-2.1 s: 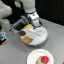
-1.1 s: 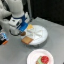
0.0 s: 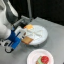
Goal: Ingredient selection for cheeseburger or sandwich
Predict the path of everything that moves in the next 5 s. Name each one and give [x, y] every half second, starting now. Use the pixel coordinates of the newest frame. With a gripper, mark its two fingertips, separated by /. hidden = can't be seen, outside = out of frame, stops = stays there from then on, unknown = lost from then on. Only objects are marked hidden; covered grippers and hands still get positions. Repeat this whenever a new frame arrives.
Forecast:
brown bread slice: [27, 40] [27, 40] [27, 40] [27, 40] [27, 40] [27, 40] [27, 40] [27, 40] [27, 40] [27, 41] [27, 43]
robot gripper: [24, 38]/[19, 44] [26, 38]/[21, 45] [26, 37]/[22, 45] [27, 37]/[23, 45] [27, 36]/[24, 45] [27, 36]/[24, 45] [26, 37]/[23, 45] [25, 40]/[24, 42] [26, 40]/[25, 42] [26, 41]/[25, 42] [27, 42]/[26, 44]

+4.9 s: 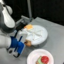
brown bread slice: [27, 43] [29, 43] [31, 43] [34, 45] [37, 47] [40, 49] [43, 53] [44, 55] [44, 56] [42, 57] [42, 57]
robot gripper: [27, 42]/[26, 44] [29, 43]/[28, 45] [31, 43]/[31, 45] [34, 44]/[33, 46] [37, 46]/[36, 48] [40, 49]/[39, 51] [43, 53]/[42, 55] [44, 55]/[43, 57] [43, 56]/[43, 58] [42, 57]/[41, 58] [41, 57]/[41, 58]

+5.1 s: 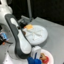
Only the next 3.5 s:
brown bread slice: [42, 57] [42, 57] [42, 59] [42, 59] [40, 59] [39, 59] [39, 59] hidden
red tomato slice: [45, 60] [45, 60] [45, 60] [45, 60] [46, 60] stops
robot gripper: [41, 57]/[40, 58] [42, 57]/[41, 59] [42, 59]/[41, 61] [43, 58]/[41, 62] [43, 55]/[40, 63] [44, 55]/[40, 63] [44, 53]/[40, 62] [45, 48]/[40, 57]

